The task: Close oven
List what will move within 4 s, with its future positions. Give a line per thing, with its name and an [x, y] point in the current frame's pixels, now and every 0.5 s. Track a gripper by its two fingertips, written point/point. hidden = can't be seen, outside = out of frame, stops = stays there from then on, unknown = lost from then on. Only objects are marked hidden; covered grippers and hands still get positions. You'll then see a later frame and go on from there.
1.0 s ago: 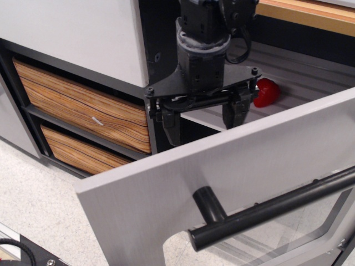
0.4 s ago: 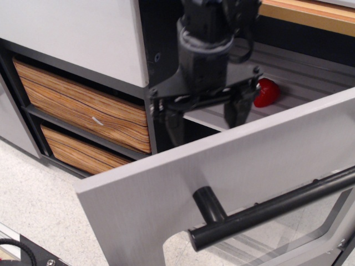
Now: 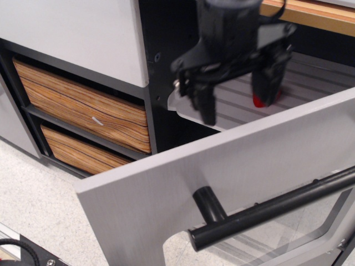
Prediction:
gray oven door with black handle: [250, 213] [250, 213] [250, 213] [246, 206] [230, 169] [231, 139] [236, 127] [240, 121] [250, 108]
black robot gripper: [211, 125]/[267, 106] [236, 122]/[312, 99] [257, 150]/[338, 127] [252, 172]/[330, 147] [222, 131]/[290, 107] [210, 181]/[291, 173] [224, 226]/[290, 229] [227, 197]/[284, 195] [223, 175]/[277, 169]

